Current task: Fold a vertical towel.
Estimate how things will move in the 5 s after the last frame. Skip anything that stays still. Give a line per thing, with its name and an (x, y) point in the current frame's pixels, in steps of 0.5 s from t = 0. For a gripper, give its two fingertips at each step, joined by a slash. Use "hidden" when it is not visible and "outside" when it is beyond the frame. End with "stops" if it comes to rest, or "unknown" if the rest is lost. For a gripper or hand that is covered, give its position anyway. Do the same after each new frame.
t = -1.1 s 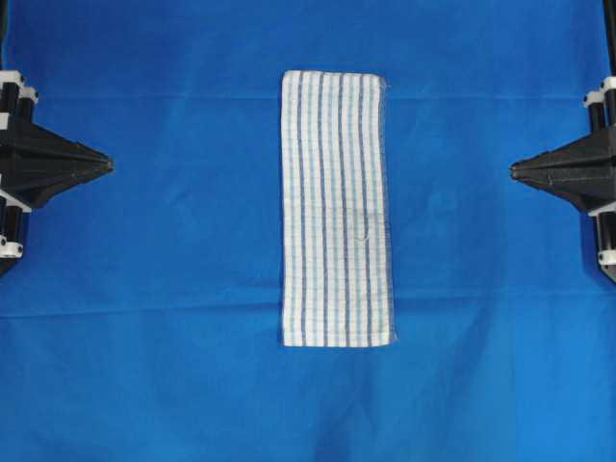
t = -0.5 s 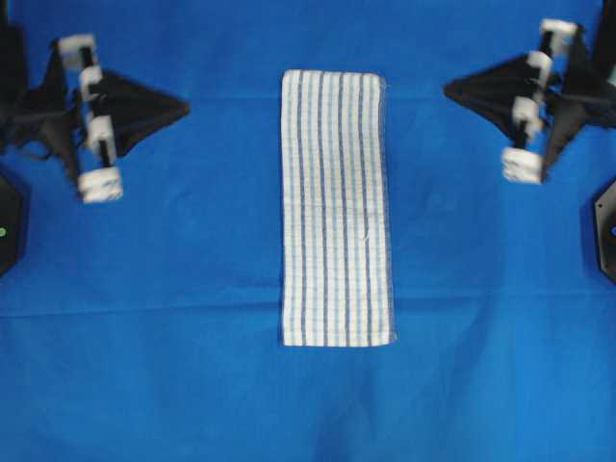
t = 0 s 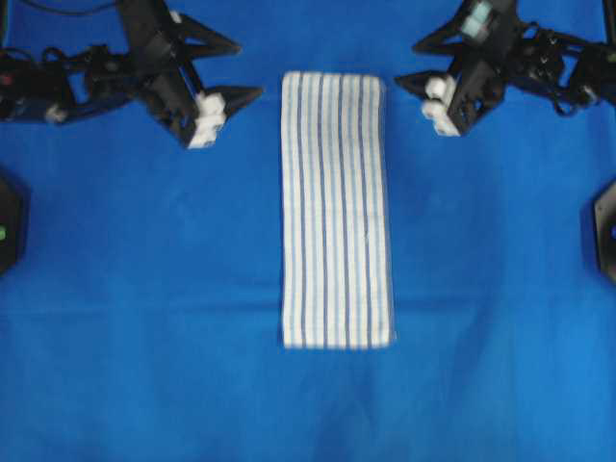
blue-striped white towel: (336, 209) (336, 209) (337, 206) (336, 196) (335, 181) (334, 166) (333, 207) (334, 218) stops
robot's left gripper: (239, 44)/(264, 96) (269, 48)/(295, 91) (288, 65)/(300, 85) (293, 64)/(298, 71) (290, 19)/(295, 26) (290, 43)/(294, 52) (282, 171)/(282, 182) (284, 237)/(284, 247) (288, 247)/(287, 257) (286, 242)/(281, 280) (246, 254)/(236, 299)
robot's right gripper: (394, 88)/(421, 39) (375, 96)/(400, 55) (375, 89)/(389, 67) (376, 81)/(387, 63) (381, 31)/(394, 13) (386, 42)/(399, 20) (389, 162)/(394, 137) (389, 237)/(392, 214) (385, 248)/(388, 225) (384, 275)/(387, 222) (415, 279)/(409, 215)

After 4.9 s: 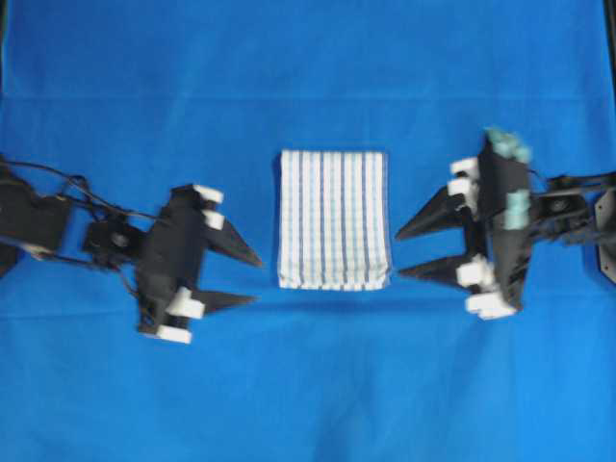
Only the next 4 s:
robot's left gripper: (260, 260)/(250, 303) (154, 197)/(142, 250) (64, 168)/(55, 219) (71, 167)/(66, 214) stops
robot's right gripper: (403, 286)/(399, 225) (501, 220)/(493, 147) (565, 180)/(569, 111) (550, 191)/(554, 127) (548, 192)/(552, 129) stops

